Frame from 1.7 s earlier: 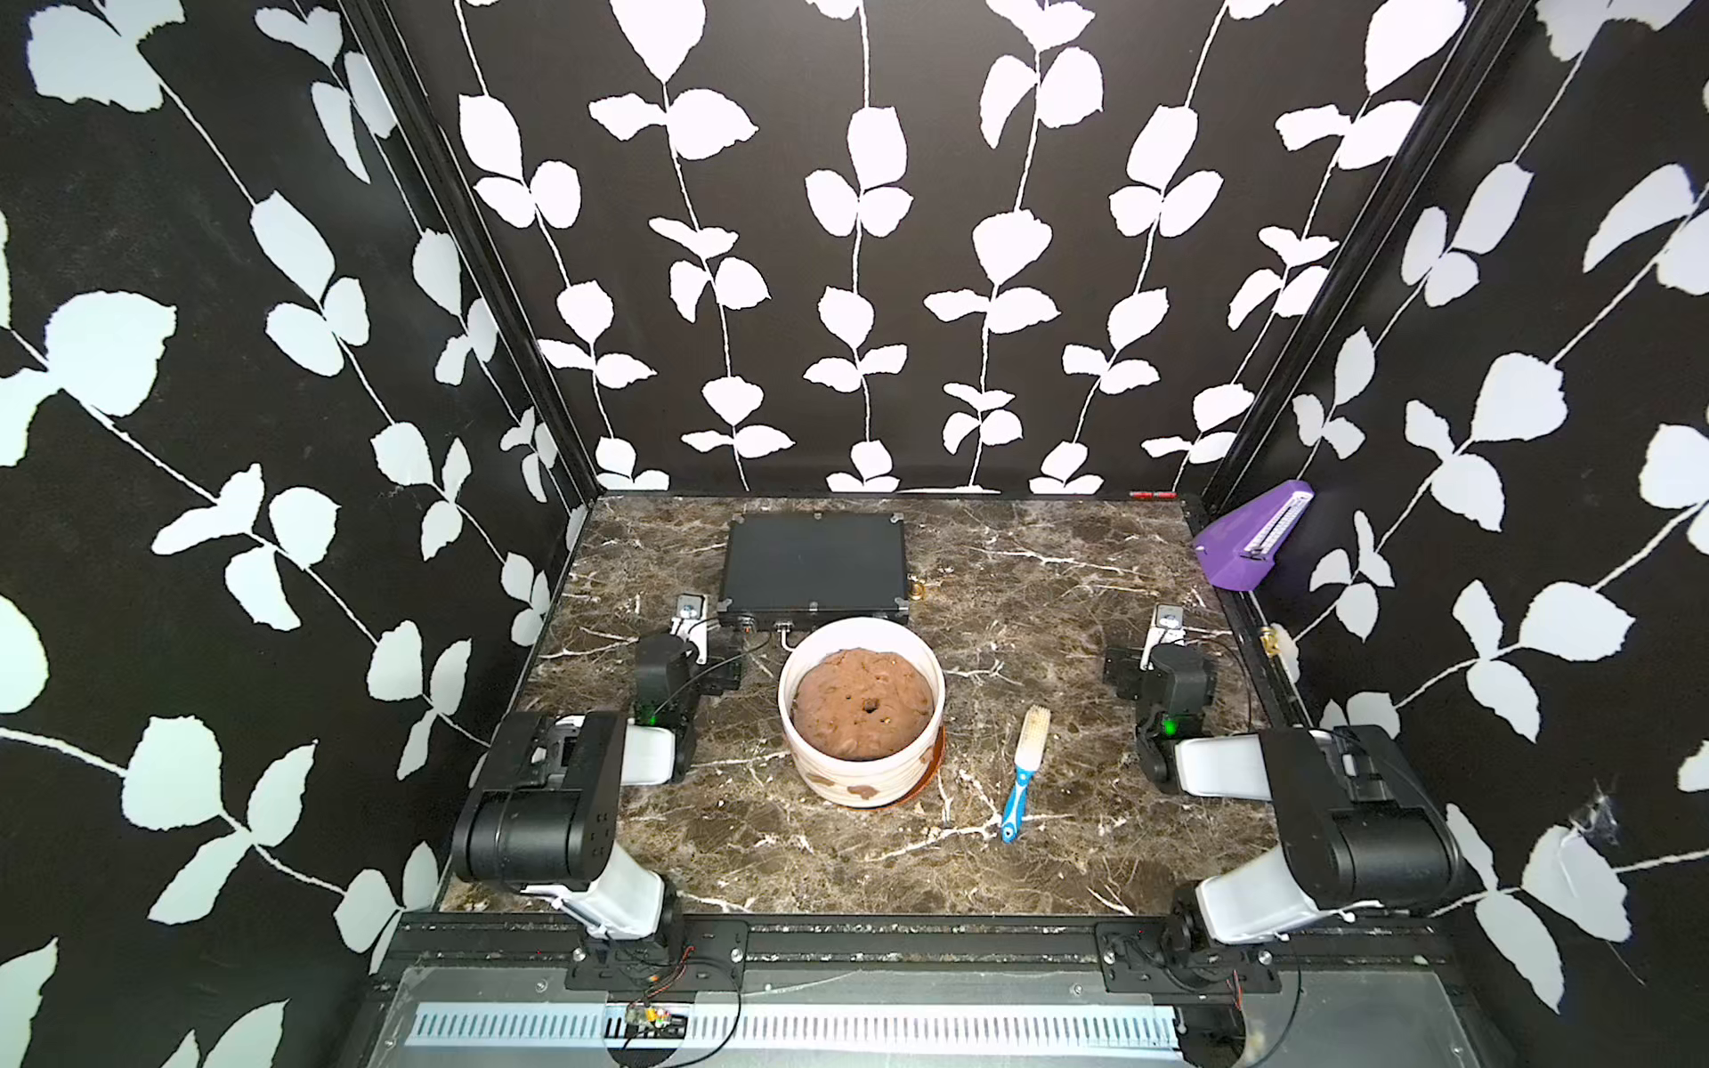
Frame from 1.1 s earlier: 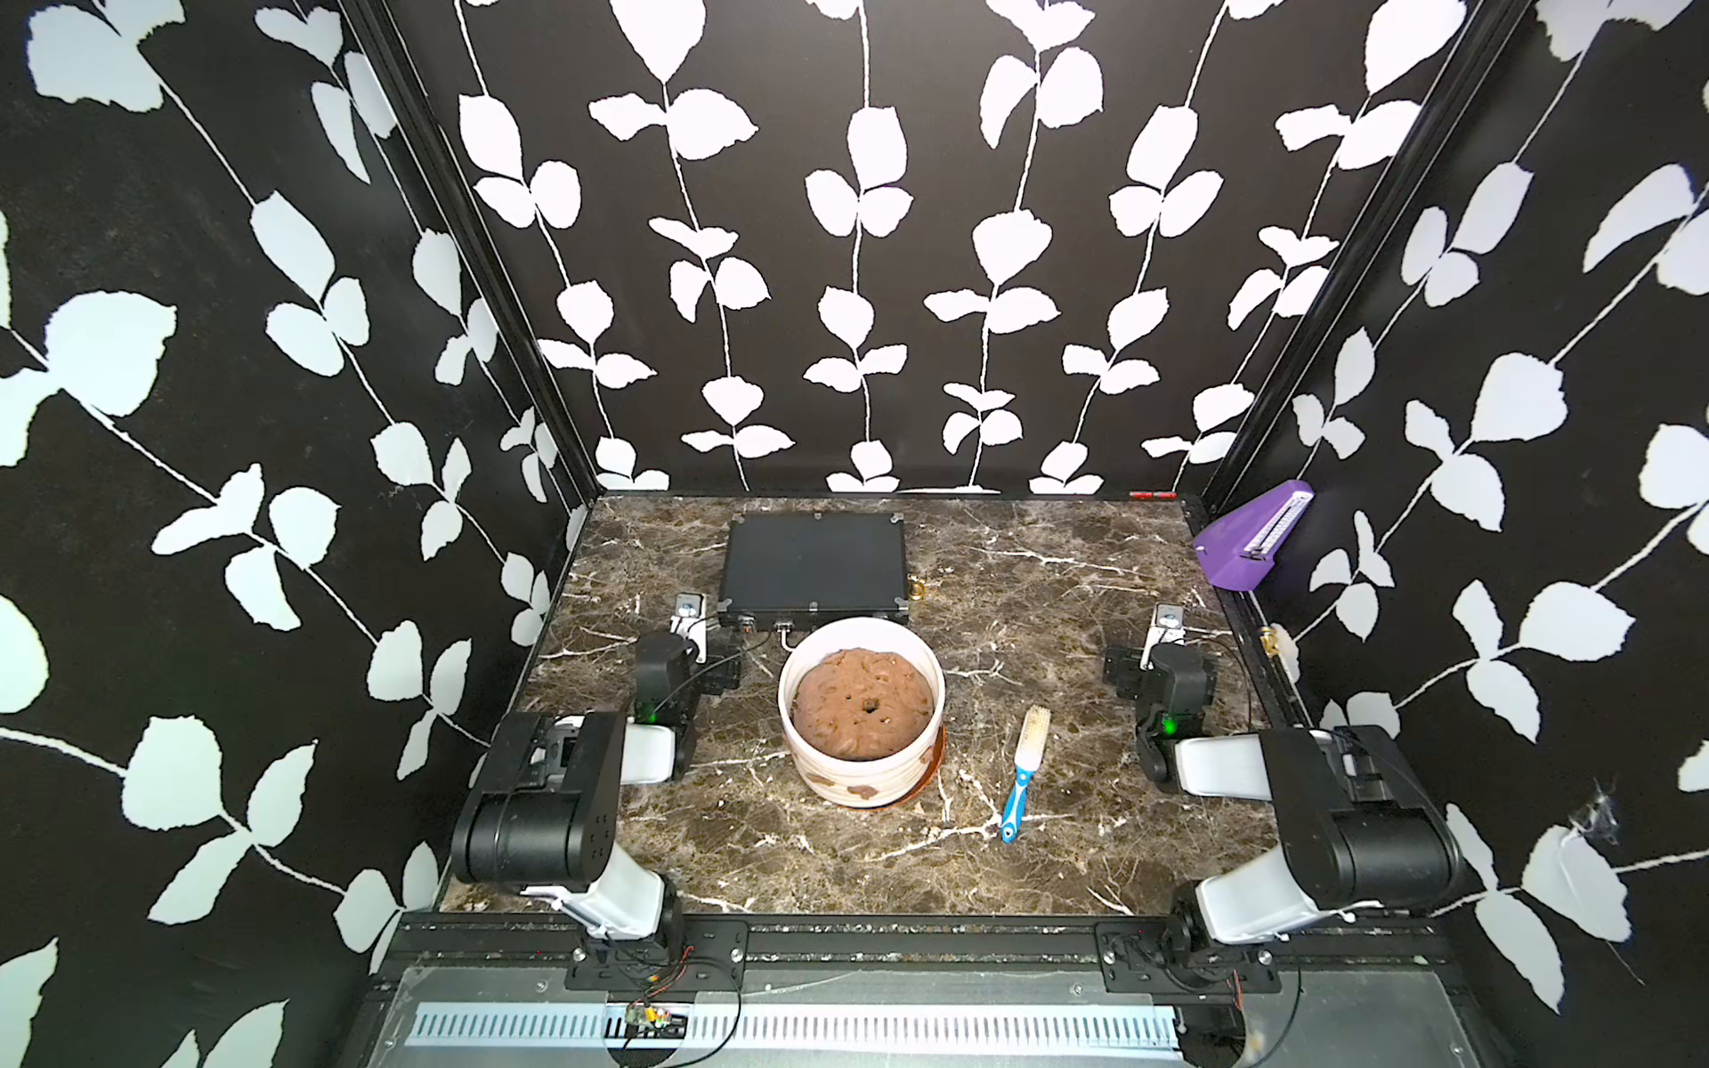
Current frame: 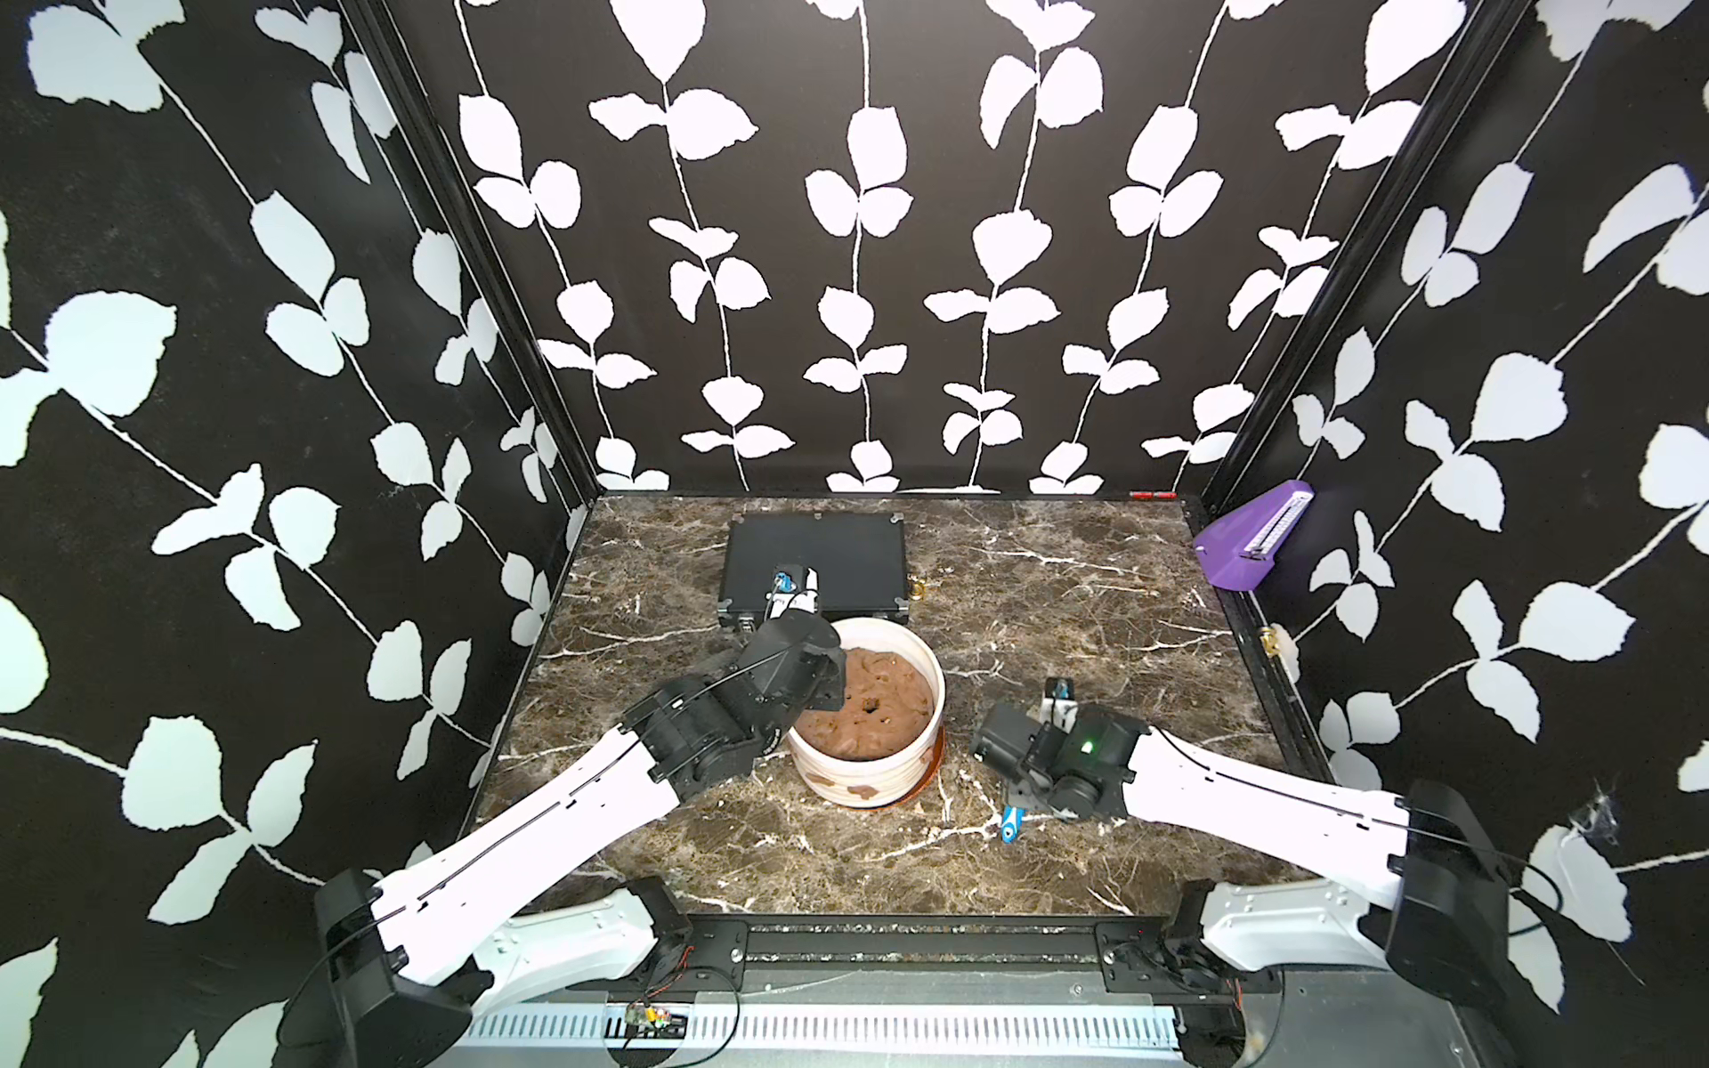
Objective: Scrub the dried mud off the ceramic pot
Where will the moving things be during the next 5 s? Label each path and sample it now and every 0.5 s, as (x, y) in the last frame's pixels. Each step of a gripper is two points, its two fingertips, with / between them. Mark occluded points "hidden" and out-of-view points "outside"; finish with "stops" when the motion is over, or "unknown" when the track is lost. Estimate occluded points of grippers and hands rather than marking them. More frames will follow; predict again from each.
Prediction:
blue-handled scrub brush: (1025, 769) (1019, 771) (1004, 765) (987, 756) (987, 757) (990, 760) (996, 759) (1003, 756) (1016, 729) (1006, 692) (977, 651)
robot's left gripper: (816, 642)/(826, 643) (828, 657)/(837, 657) (836, 661)/(845, 661) (843, 660)/(856, 660) (828, 661)/(844, 660) (825, 660)/(842, 659) (827, 661)/(844, 660) (826, 662)/(844, 662) (839, 653)/(861, 652) (912, 647)/(933, 646) (949, 634)/(970, 633)
robot's right gripper: (1019, 776)/(1066, 786) (1012, 795)/(1039, 803) (997, 773)/(997, 773) (1002, 763)/(1024, 767) (980, 792)/(1010, 793) (988, 791)/(1002, 792) (995, 791)/(1021, 791) (997, 773)/(1009, 773) (1012, 760)/(1020, 760) (1002, 693)/(1010, 693) (964, 679)/(970, 678)

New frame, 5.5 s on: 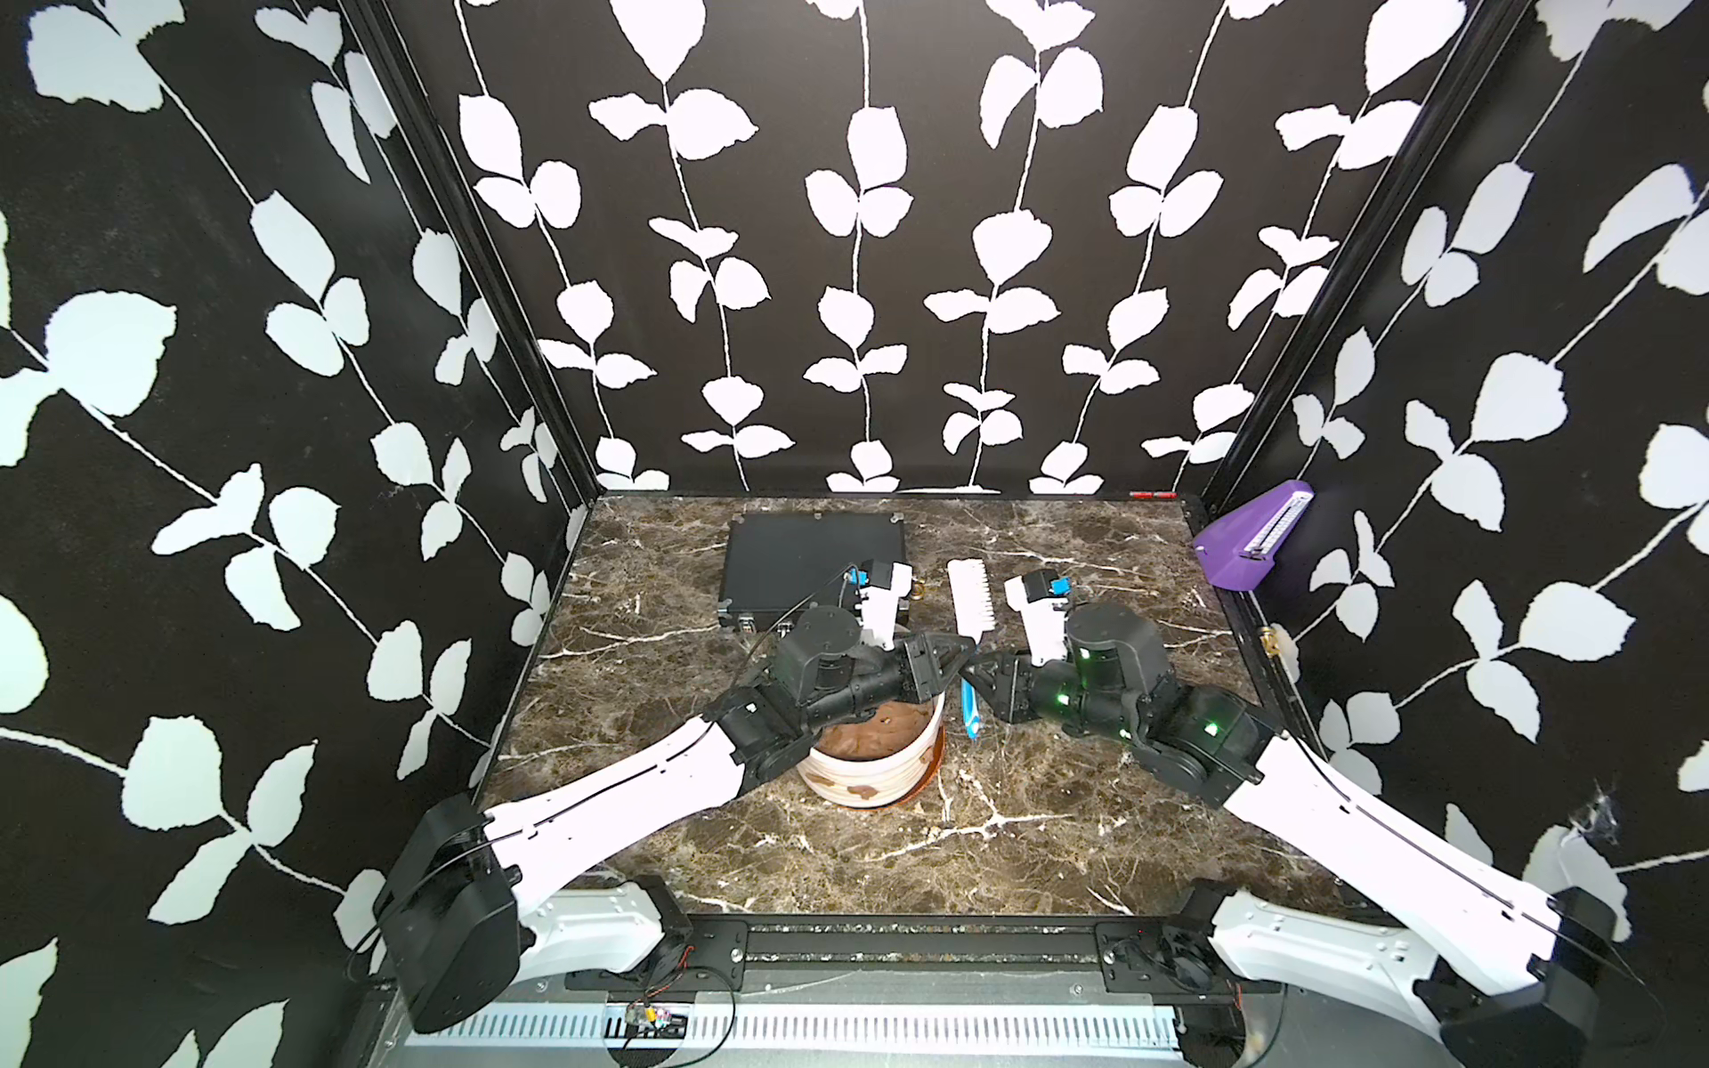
blue-handled scrub brush: (972, 643) (970, 639) (968, 634) (966, 631) (961, 635) (1039, 620) (1050, 671) (1042, 687) (1029, 695) (1024, 704) (1025, 709)
robot's left gripper: (962, 646)/(975, 645) (967, 647)/(970, 647) (981, 643)/(983, 644) (965, 630)/(965, 631) (960, 632)/(961, 633) (787, 619)/(836, 618) (769, 697)/(808, 702) (778, 699)/(797, 700) (771, 697)/(797, 699) (789, 678)/(792, 679) (816, 635)/(819, 636)
robot's right gripper: (957, 670)/(963, 669) (958, 673)/(964, 672) (950, 699)/(966, 696) (961, 700)/(960, 694) (963, 699)/(963, 699) (1029, 668)/(1035, 668) (1068, 724)/(1075, 724) (1051, 732)/(1058, 731) (1039, 745)/(1046, 744) stops

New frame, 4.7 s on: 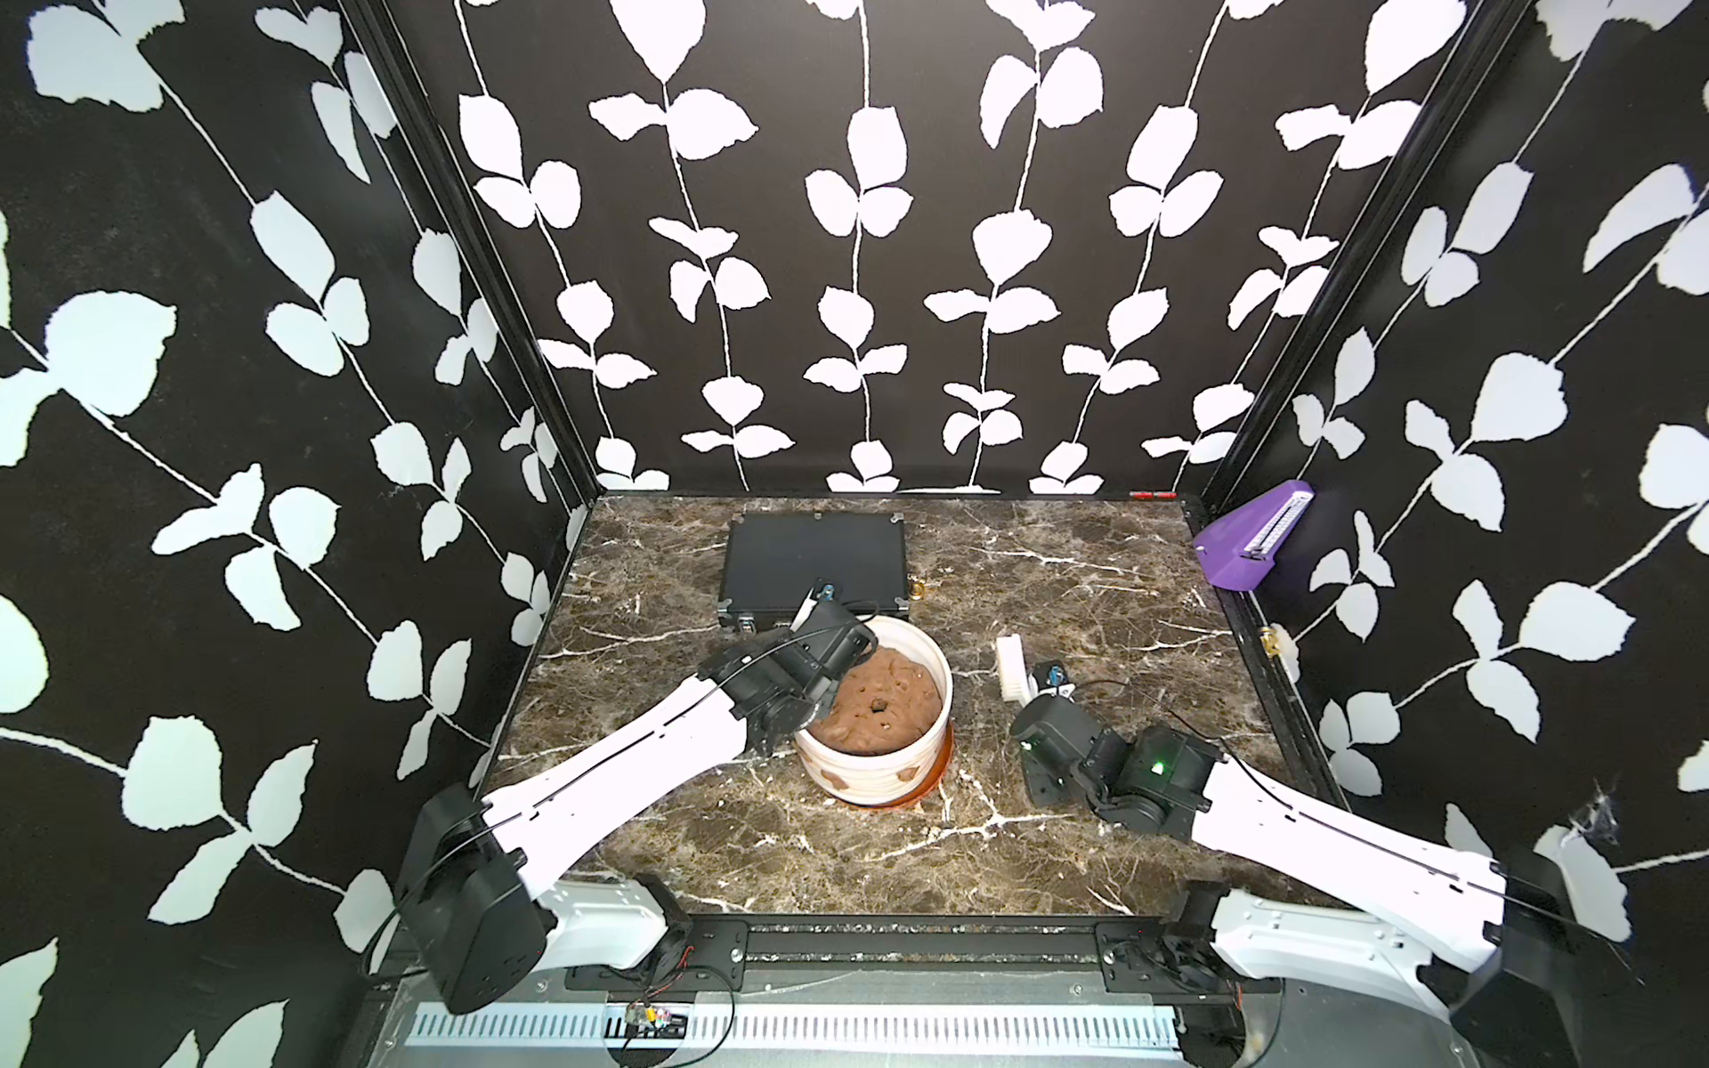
blue-handled scrub brush: (1025, 708) (1025, 710) (985, 742) (982, 726) (979, 712) (979, 708) (985, 714) (987, 739) (984, 763) (981, 788) (1007, 785)
robot's left gripper: (798, 663)/(801, 664) (820, 624)/(834, 631) (806, 681)/(837, 692) (786, 676)/(818, 682) (808, 679)/(821, 681) (837, 688)/(838, 688) (857, 705)/(857, 705) (817, 685)/(839, 685) (828, 683)/(845, 683) (832, 684)/(846, 683) (807, 653)/(839, 654)
robot's right gripper: (1035, 753)/(1041, 752) (1035, 755)/(1042, 755) (995, 786)/(1001, 785) (989, 781)/(995, 781) (991, 761)/(998, 761) (990, 761)/(997, 760) (987, 749)/(993, 748) (992, 797)/(998, 797) (992, 822)/(999, 821) (996, 860)/(1002, 857) (1023, 841)/(1030, 839)

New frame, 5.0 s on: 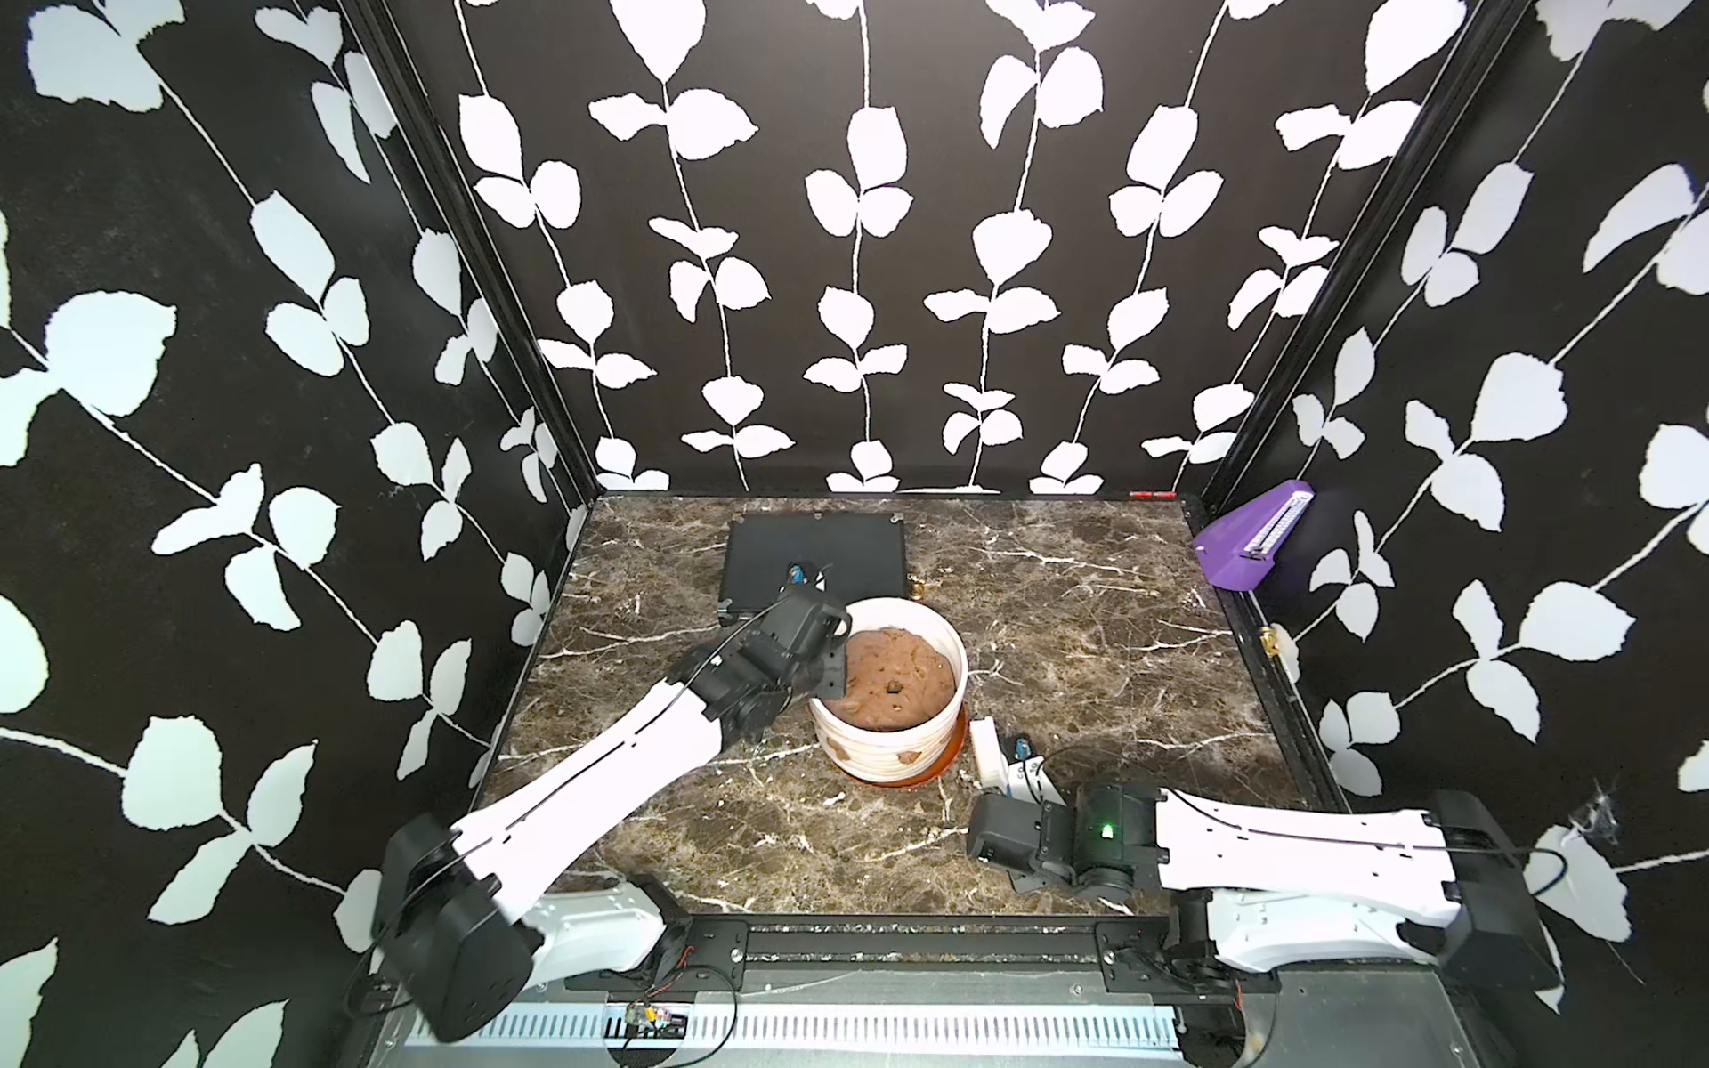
blue-handled scrub brush: (1007, 785) (1020, 767) (1016, 761) (989, 757) (985, 754) (988, 752) (987, 749) (974, 769) (1006, 761) (987, 748) (967, 777)
robot's right gripper: (1023, 841)/(1030, 839) (1039, 818)/(1047, 818) (1028, 811)/(1035, 811) (1003, 810)/(1010, 809) (990, 802)/(996, 801) (1001, 799)/(1007, 799) (995, 795)/(1002, 794) (987, 820)/(994, 818) (1022, 818)/(1029, 817) (985, 787)/(992, 786) (988, 817)/(994, 816)

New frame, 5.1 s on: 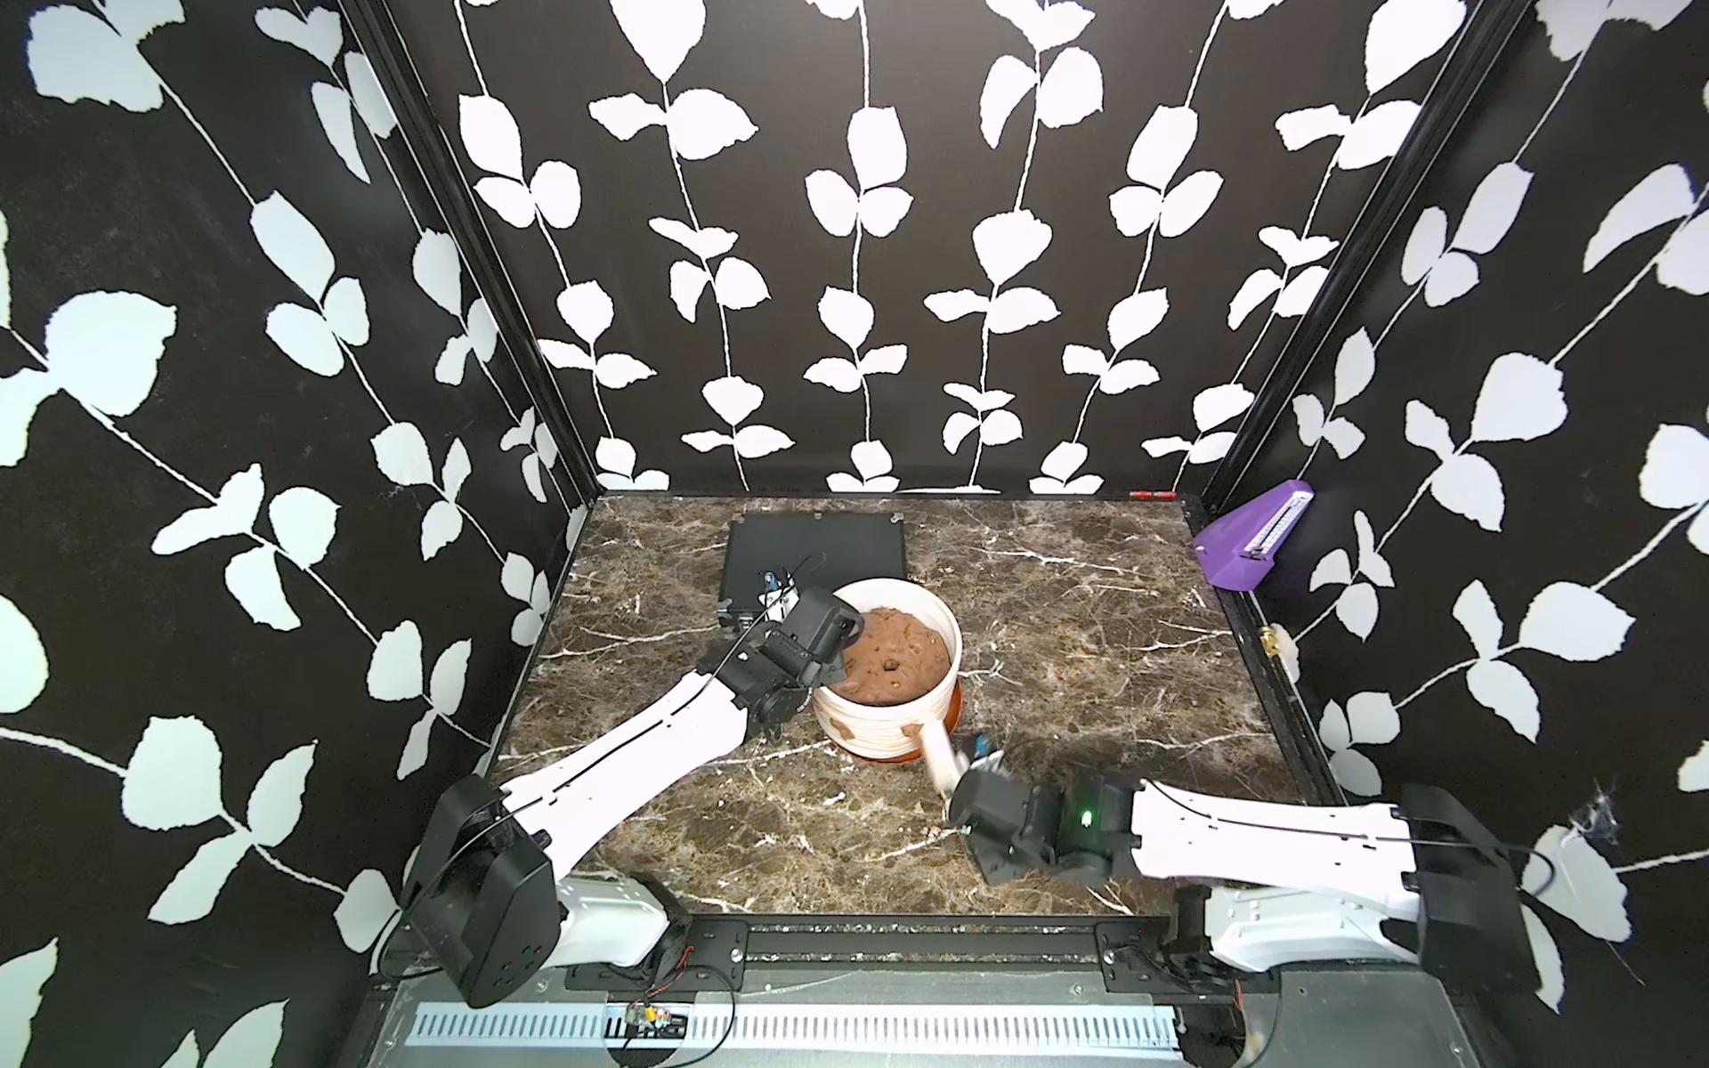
blue-handled scrub brush: (964, 785) (983, 801) (948, 801) (913, 801) (960, 781) (912, 822) (968, 799) (986, 761) (1004, 764) stops
robot's left gripper: (803, 649)/(809, 647) (803, 649)/(808, 647) (803, 649)/(808, 647) (802, 648)/(808, 646) (802, 649)/(808, 647) (800, 648)/(806, 646) (801, 650)/(807, 647) (778, 661)/(817, 652) (815, 598)/(849, 608) (825, 629)/(831, 630) (800, 681)/(826, 668)
robot's right gripper: (979, 840)/(986, 837) (999, 851)/(1005, 848) (988, 825)/(994, 823) (949, 849)/(955, 845) (1000, 836)/(1007, 833) (949, 852)/(955, 848) (1005, 833)/(1011, 830) (999, 808)/(1005, 807) stops

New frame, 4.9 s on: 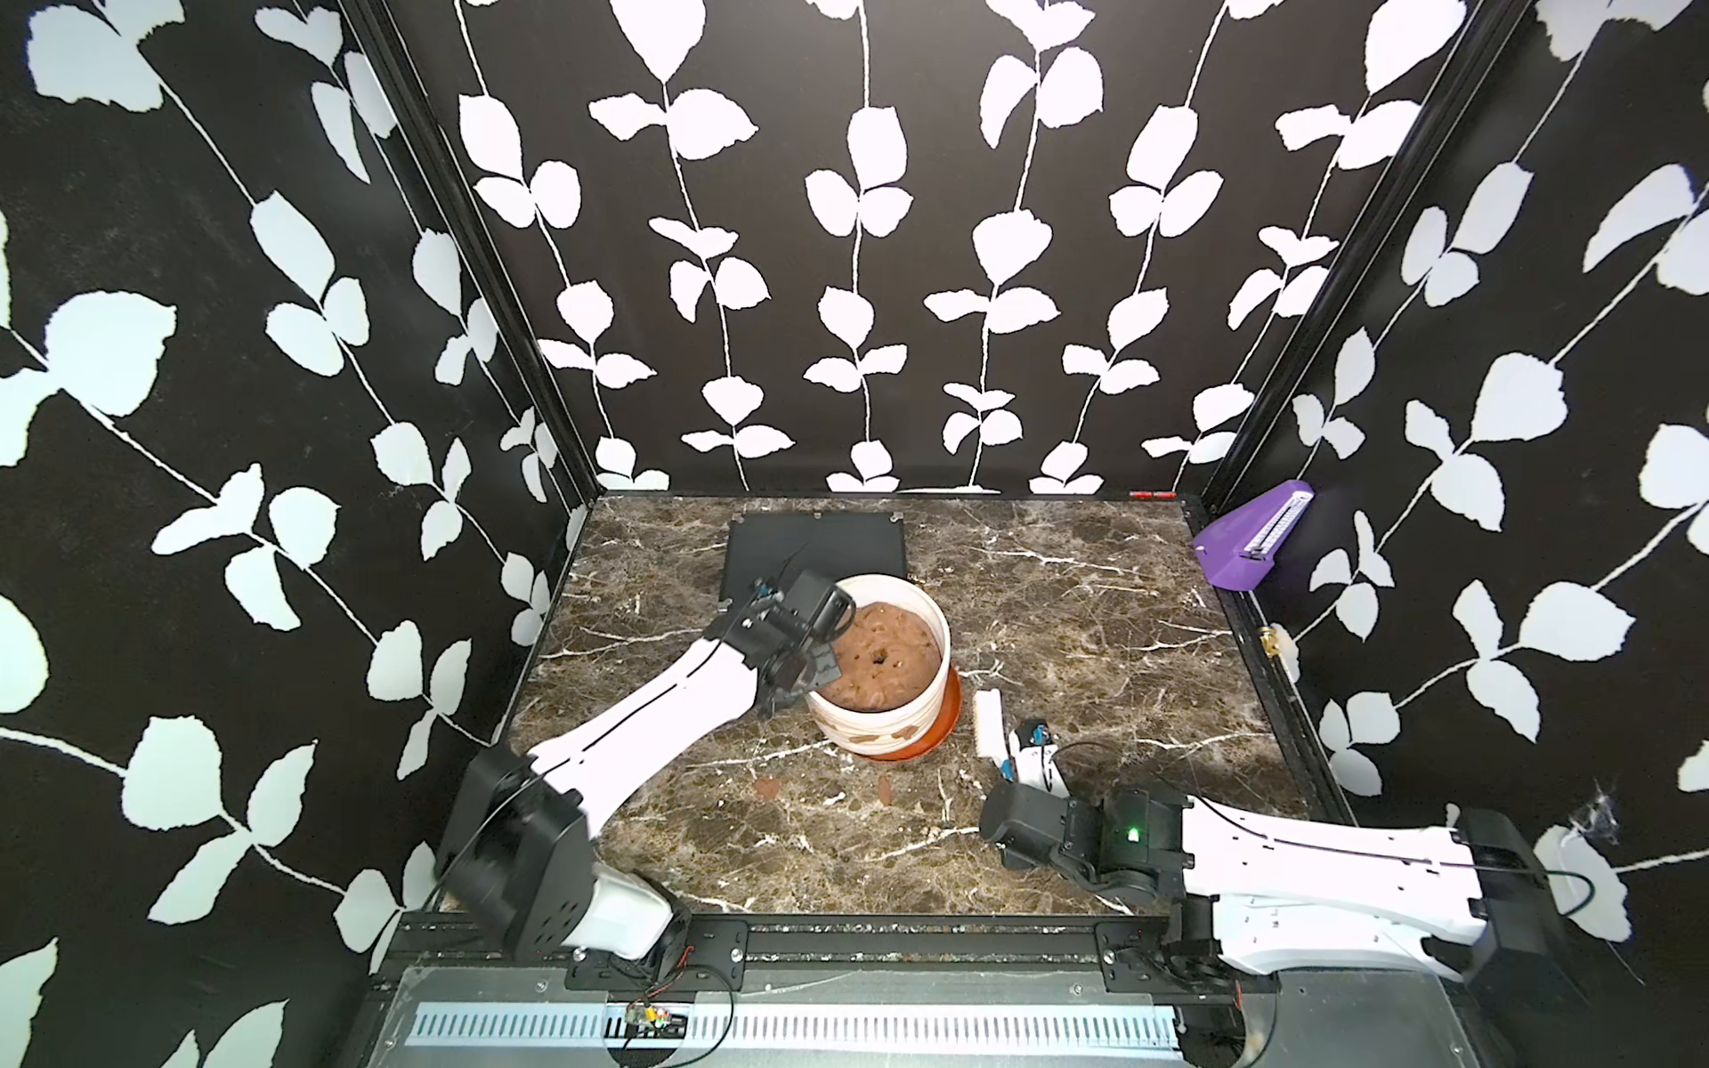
blue-handled scrub brush: (1001, 766) (996, 768) (998, 766) (995, 753) (977, 742) (973, 768) (969, 793) (989, 756) (988, 756) (988, 756) (994, 738)
robot's left gripper: (799, 676)/(813, 670) (789, 648)/(803, 640) (803, 653)/(811, 648) (796, 659)/(814, 648) (799, 646)/(806, 643) (799, 647)/(806, 644) (799, 647)/(806, 644) (797, 668)/(828, 648) (798, 583)/(830, 576) (821, 616)/(823, 615) (811, 633)/(823, 629)
robot's right gripper: (1007, 815)/(1013, 814) (1003, 816)/(1010, 816) (1000, 816)/(1007, 816) (1009, 801)/(1016, 801) (980, 782)/(986, 781) (962, 834)/(968, 831) (987, 843)/(994, 840) (995, 807)/(1002, 806) (993, 802)/(1000, 802) (993, 804)/(999, 804) (1003, 778)/(1009, 778)

